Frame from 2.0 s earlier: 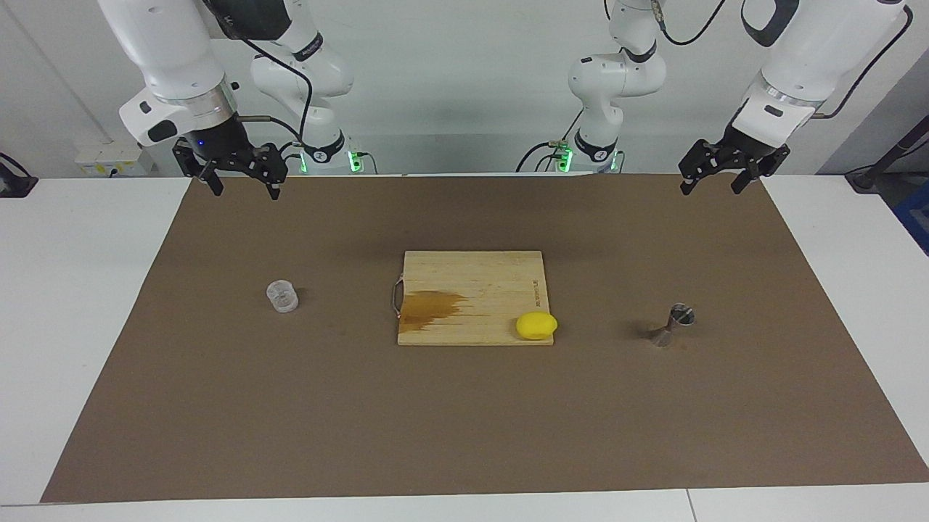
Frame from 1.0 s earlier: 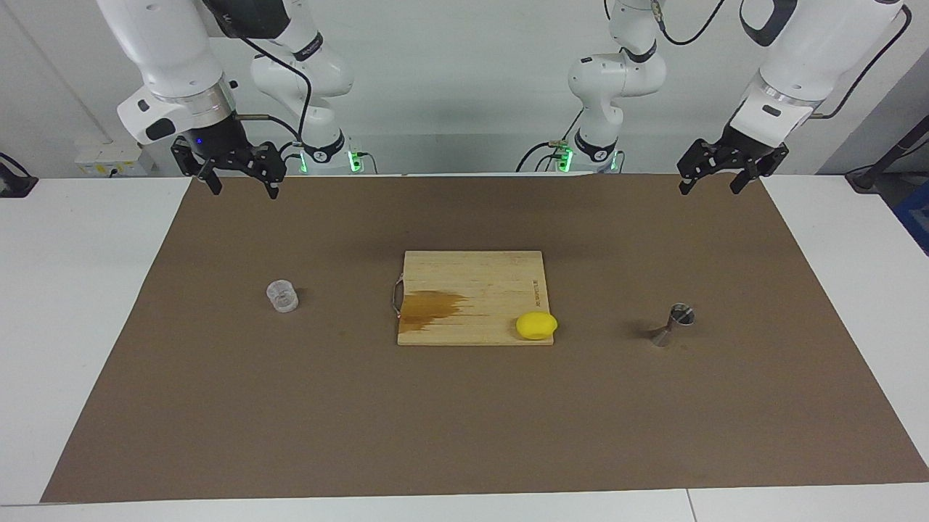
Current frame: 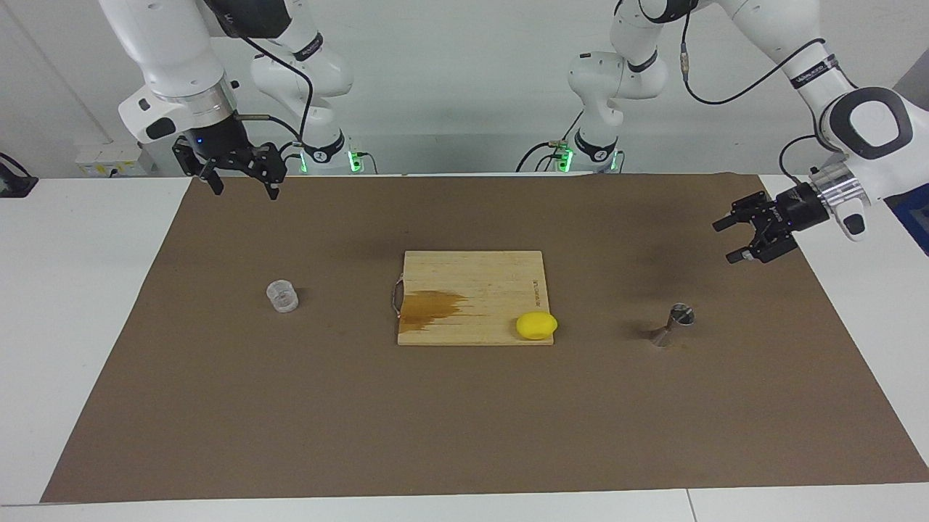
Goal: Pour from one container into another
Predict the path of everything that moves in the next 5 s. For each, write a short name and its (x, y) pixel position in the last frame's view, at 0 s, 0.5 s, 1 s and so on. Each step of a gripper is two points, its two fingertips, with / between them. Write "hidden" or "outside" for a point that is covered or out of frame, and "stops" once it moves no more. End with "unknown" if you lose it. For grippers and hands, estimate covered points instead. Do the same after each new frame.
metal jigger: (672, 326) (672, 326) (672, 326) (672, 326) (672, 326) (672, 326) (672, 326) (665, 325) (618, 317) (524, 302) (458, 294)
robot's left gripper: (730, 259)/(717, 230) (743, 299)/(707, 267) (719, 318)/(681, 288) (706, 324)/(670, 298) (704, 325)/(670, 302) (698, 327)/(668, 306) (695, 327)/(668, 308) (688, 325)/(667, 311) (643, 318)/(624, 299) (544, 303)/(529, 282) (465, 292)/(452, 273)
robot's right gripper: (222, 191)/(273, 195) (223, 192)/(274, 196) (223, 192)/(275, 195) (224, 192)/(276, 195) (224, 192)/(277, 195) (224, 192)/(277, 195) (224, 192)/(277, 196) (225, 192)/(278, 196) (226, 192)/(279, 195) (220, 191)/(271, 197) (224, 199)/(259, 221)

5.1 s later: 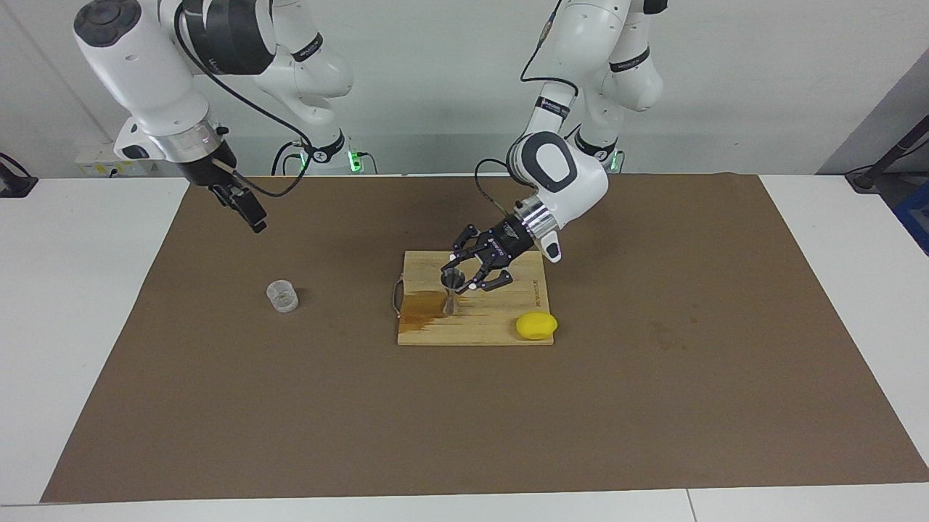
metal jigger: (451, 293) (438, 299) (432, 299) stops
small clear cup: (283, 296) (283, 296) (283, 296) (283, 296) (283, 296) (283, 296) (282, 297) (292, 292) (327, 292) (371, 286) (399, 281)
robot's left gripper: (461, 293)/(448, 274) (436, 302)/(423, 283) (432, 301)/(420, 283) (429, 299)/(418, 281) (432, 301)/(418, 279) (437, 303)/(416, 270) (438, 293)/(415, 258) (524, 304)/(489, 277) (651, 321)/(607, 302) (687, 316)/(660, 296) (719, 300)/(712, 279)
robot's right gripper: (227, 201)/(260, 225) (253, 237)/(259, 270) (260, 271)/(258, 306) (264, 284)/(260, 318) (279, 288)/(276, 321) (288, 287)/(287, 317) (290, 294)/(290, 312) (299, 290)/(297, 308) (336, 293)/(334, 312) (381, 286)/(382, 305) (395, 279)/(401, 298)

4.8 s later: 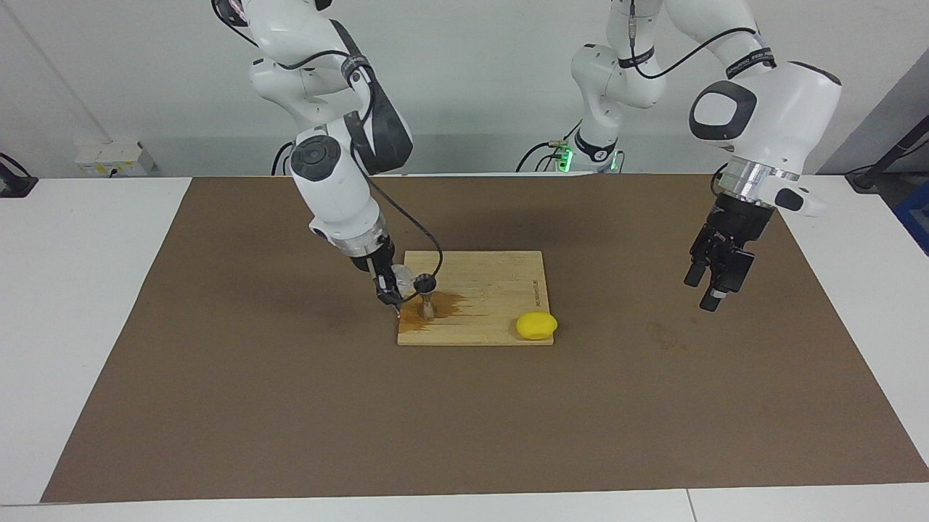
robot's left gripper: (710, 307)/(694, 285) (734, 290)/(736, 270) (726, 264)/(752, 251) (703, 226)/(746, 222) (706, 184)/(753, 183) (705, 183)/(752, 182) (692, 190)/(739, 189) stops

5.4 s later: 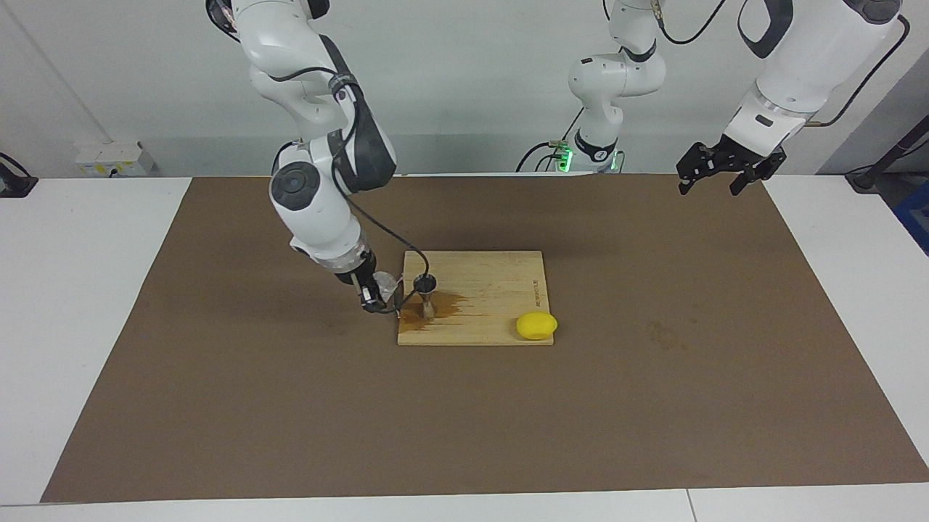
small clear cup: (382, 287) (328, 295) (286, 297) (273, 299) (268, 301) stops
robot's right gripper: (377, 287)/(382, 307) (333, 296)/(333, 315) (294, 294)/(292, 313) (277, 294)/(274, 312) (268, 284)/(261, 318) (251, 271)/(249, 304) (268, 255)/(294, 275) (267, 251)/(311, 260) (228, 197)/(279, 206) (227, 185)/(279, 193) (229, 187)/(281, 193)

